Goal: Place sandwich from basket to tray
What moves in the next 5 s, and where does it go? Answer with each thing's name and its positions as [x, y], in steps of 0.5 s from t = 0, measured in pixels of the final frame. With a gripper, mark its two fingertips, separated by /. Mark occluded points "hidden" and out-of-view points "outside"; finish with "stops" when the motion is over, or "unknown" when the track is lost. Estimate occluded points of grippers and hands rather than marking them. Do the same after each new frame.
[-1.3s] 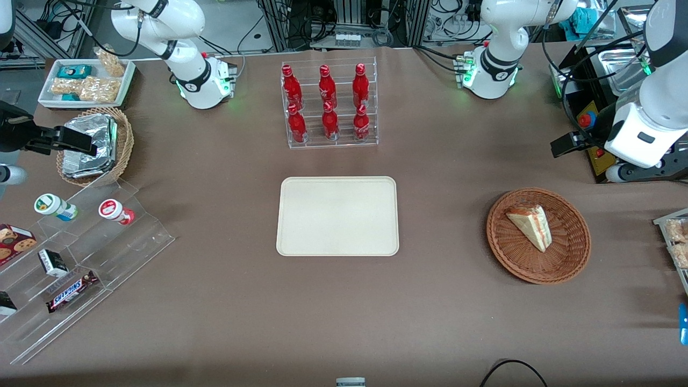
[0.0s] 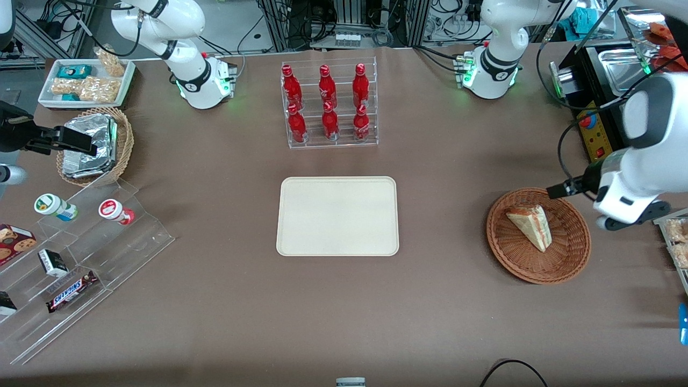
triangular sandwich: [532, 226] [532, 226] [532, 226] [532, 226] [532, 226] [532, 226] [530, 230] [466, 227] [395, 223] [370, 223] [357, 216]
gripper: [550, 191]/[585, 179] [535, 210]/[563, 198] [532, 218]/[557, 204] [533, 221]/[556, 206] [528, 222]/[550, 205] [524, 219]/[539, 208] [530, 220]/[536, 216] [470, 212]/[474, 211] [388, 203]/[393, 202] [366, 207]/[371, 206] [350, 200]/[358, 199]

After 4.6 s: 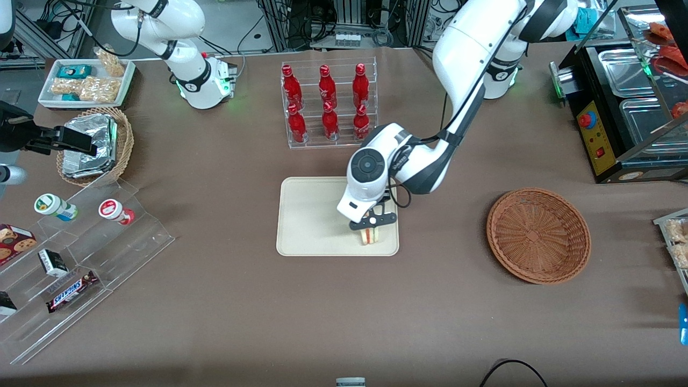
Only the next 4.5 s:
triangular sandwich: [368, 223] [355, 215] stops
gripper: [364, 207]/[368, 206] [348, 199]/[358, 198] [336, 203]/[364, 198] [385, 213]/[418, 202] [501, 181]/[541, 175] [553, 167]/[597, 161] [549, 158]/[593, 152] [550, 153]/[594, 147] [548, 164]/[591, 158] [547, 167]/[590, 161]

